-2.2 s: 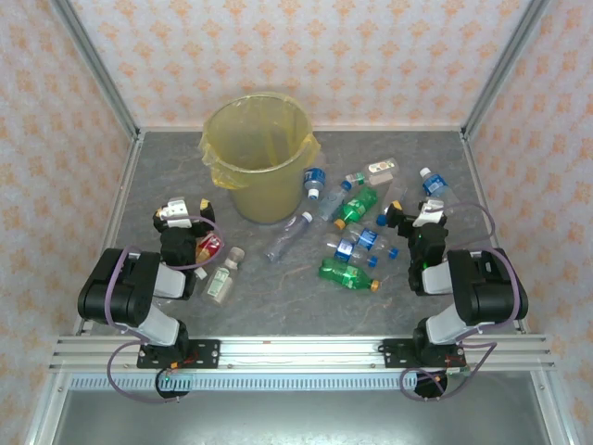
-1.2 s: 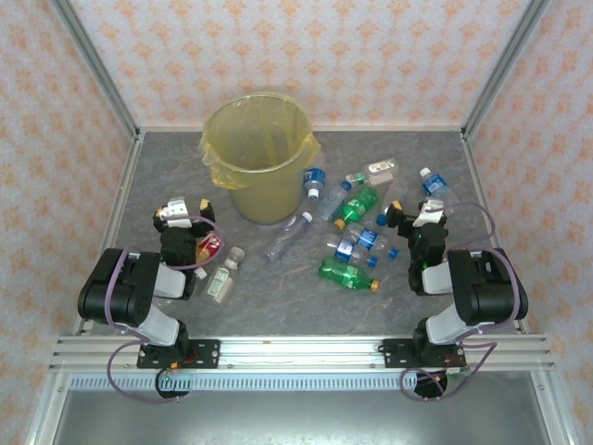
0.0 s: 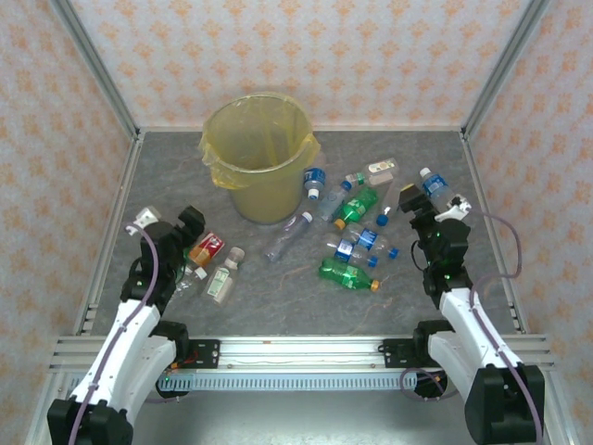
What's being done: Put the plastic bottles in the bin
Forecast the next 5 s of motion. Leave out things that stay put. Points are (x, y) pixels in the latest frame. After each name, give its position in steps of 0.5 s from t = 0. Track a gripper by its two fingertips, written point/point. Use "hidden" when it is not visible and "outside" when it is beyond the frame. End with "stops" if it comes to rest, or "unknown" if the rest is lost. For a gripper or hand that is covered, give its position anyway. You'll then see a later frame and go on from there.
square clear bottle with pale label: (223, 276) (223, 276) (226, 276) (232, 276) (232, 276) (229, 275) (228, 265) (224, 242) (223, 175) (234, 121) (253, 108)
left gripper: (167, 229)/(197, 214) (185, 247)/(220, 241) (200, 267)/(236, 262) (211, 275)/(248, 272) (214, 276)/(249, 273) (215, 276)/(247, 272) (213, 268)/(245, 264) (208, 248)/(239, 243) (207, 185)/(238, 178) (219, 131)/(250, 124) (236, 113)/(268, 108)
right gripper: (404, 188)/(436, 196) (356, 205)/(380, 205) (334, 214)/(355, 209) (333, 214)/(354, 210) (332, 215)/(353, 210) (331, 216)/(352, 210) (321, 223)/(340, 216) (304, 237)/(320, 226) (297, 244)/(315, 231) (300, 245)/(319, 233) (309, 244)/(328, 234)

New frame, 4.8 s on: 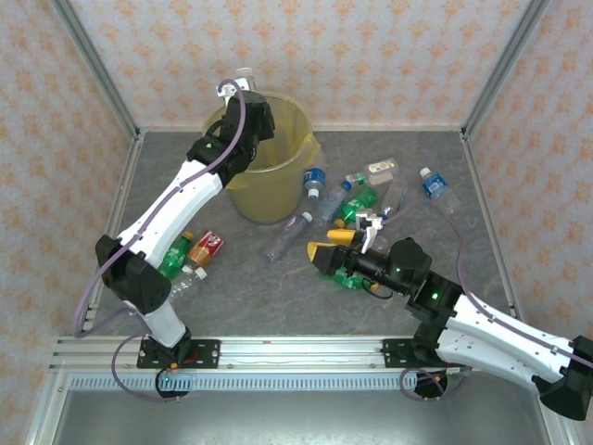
square clear bottle with pale label: (251, 105) (256, 112) (267, 176) (266, 185) stops
green bottle with yellow cap: (347, 274) (347, 274) (347, 274) (347, 274) (347, 274) (346, 274) (340, 276) (334, 278) (331, 272) (320, 237) (296, 178)
left gripper: (235, 111)/(265, 105) (237, 117)/(272, 112) (225, 127)/(275, 122) (201, 161)/(253, 157) (202, 219)/(251, 213) (211, 233)/(260, 228) (210, 235)/(260, 229) (209, 235)/(260, 228) (206, 234)/(256, 226) (198, 233)/(247, 222) (184, 232)/(232, 218)
right gripper: (309, 245)/(327, 234) (309, 243)/(330, 234) (308, 241)/(329, 234) (305, 240)/(327, 237) (314, 249)/(335, 247) (324, 273)/(345, 261) (324, 283)/(345, 267) (322, 284)/(343, 269) (319, 276)/(340, 263) (307, 242)/(329, 230) (282, 182)/(307, 172)

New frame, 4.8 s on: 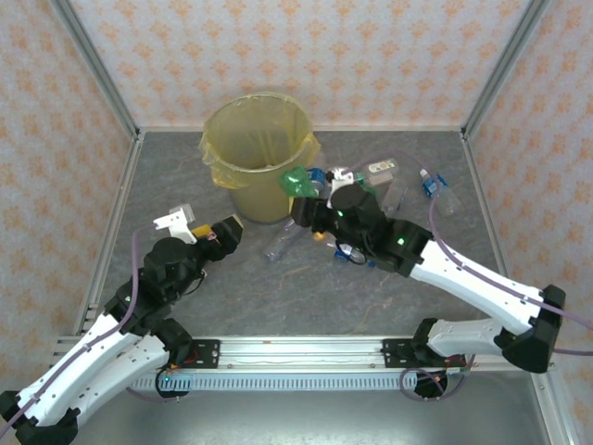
green bottle with yellow cap: (305, 199) (282, 146) (269, 126) (270, 161) (269, 198) stops
clear bottle with white cap: (176, 290) (176, 290) (176, 290) (176, 290) (176, 290) (176, 290) (176, 290) (189, 286) (212, 279) (227, 277) (230, 283)
left gripper: (190, 231)/(238, 217) (175, 235)/(223, 220) (168, 235)/(216, 222) (172, 230)/(219, 221) (168, 231)/(214, 219) (168, 243)/(208, 228) (165, 259)/(198, 246) (170, 261)/(202, 248) (182, 251)/(218, 238) (193, 252)/(230, 240) (204, 267)/(239, 259)
right gripper: (291, 204)/(316, 193) (268, 149)/(293, 140) (251, 116)/(280, 106) (248, 118)/(285, 108) (262, 136)/(294, 126) (284, 175)/(313, 169) (293, 212)/(321, 203) (293, 219)/(321, 210) stops

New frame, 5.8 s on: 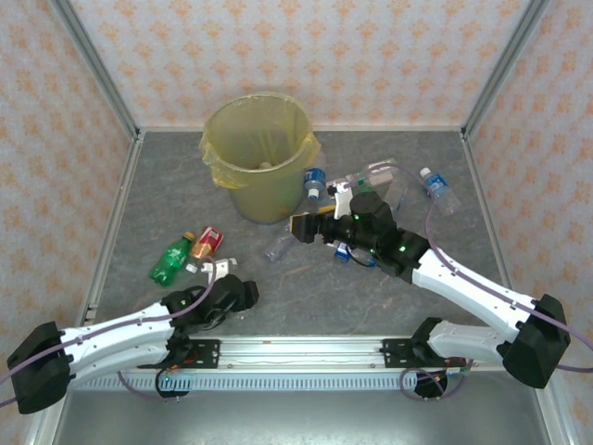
clear bottle with white cap: (236, 291) (238, 283) (242, 225) (247, 160) (251, 141) (256, 143) (266, 171) stops
left gripper: (221, 292)/(253, 291) (222, 286)/(254, 285) (227, 230)/(258, 226) (232, 166)/(264, 159) (230, 137)/(265, 129) (226, 121)/(265, 113) (215, 127)/(262, 120) (193, 164)/(238, 155) (180, 216)/(220, 205) (188, 231)/(227, 221) (196, 241)/(233, 232)
right gripper: (290, 218)/(318, 210) (294, 219)/(321, 210) (298, 217)/(324, 209) (303, 215)/(329, 206) (306, 216)/(332, 207) (309, 216)/(335, 208) (308, 216)/(334, 208) (303, 217)/(329, 210) (297, 219)/(323, 212) stops

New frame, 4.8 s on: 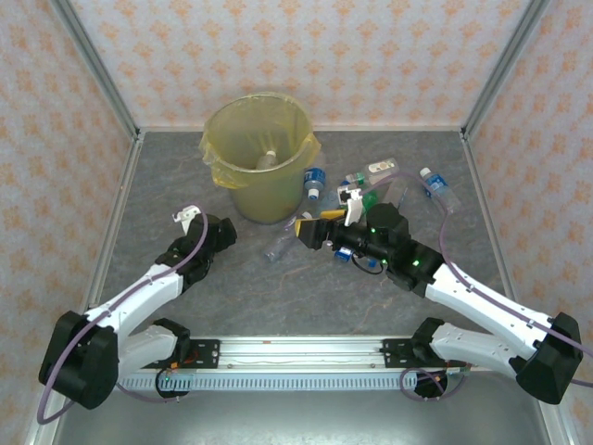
bottle with red and gold label: hidden hidden (221, 261) (223, 261) (227, 262) (231, 262) (228, 260) (226, 258) (217, 235) (213, 189) (229, 147)
left gripper: (194, 240)/(231, 231) (198, 242)/(237, 233) (200, 241)/(241, 231) (205, 244)/(243, 235) (210, 248)/(244, 241) (216, 252)/(246, 248) (213, 249)/(243, 244) (210, 246)/(240, 241) (200, 223)/(229, 214) (195, 176)/(224, 164) (210, 131)/(240, 120)
right gripper: (296, 222)/(321, 214) (296, 222)/(322, 213) (296, 222)/(322, 213) (297, 222)/(322, 213) (297, 222)/(322, 214) (297, 222)/(322, 214) (297, 222)/(323, 215) (297, 222)/(323, 215) (300, 222)/(324, 215) (304, 221)/(327, 214) (309, 219)/(332, 212)

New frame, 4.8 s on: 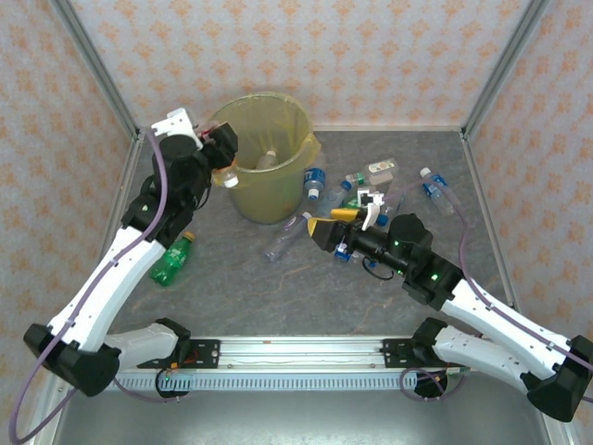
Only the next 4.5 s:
bottle with red and gold label: (220, 155) (242, 135) (255, 172) (262, 204) stops
left gripper: (201, 139)/(231, 127) (224, 119)/(254, 108) (224, 116)/(264, 104) (210, 124)/(257, 111) (173, 164)/(216, 149) (152, 202)/(189, 189) (139, 230)/(170, 219) (134, 242)/(166, 230) (139, 246)/(171, 232) (149, 247)/(181, 233)
right gripper: (308, 220)/(331, 212) (311, 219)/(334, 212) (312, 220)/(335, 213) (312, 222)/(334, 215) (296, 233)/(317, 223) (288, 247)/(307, 233) (287, 256)/(303, 238) stops

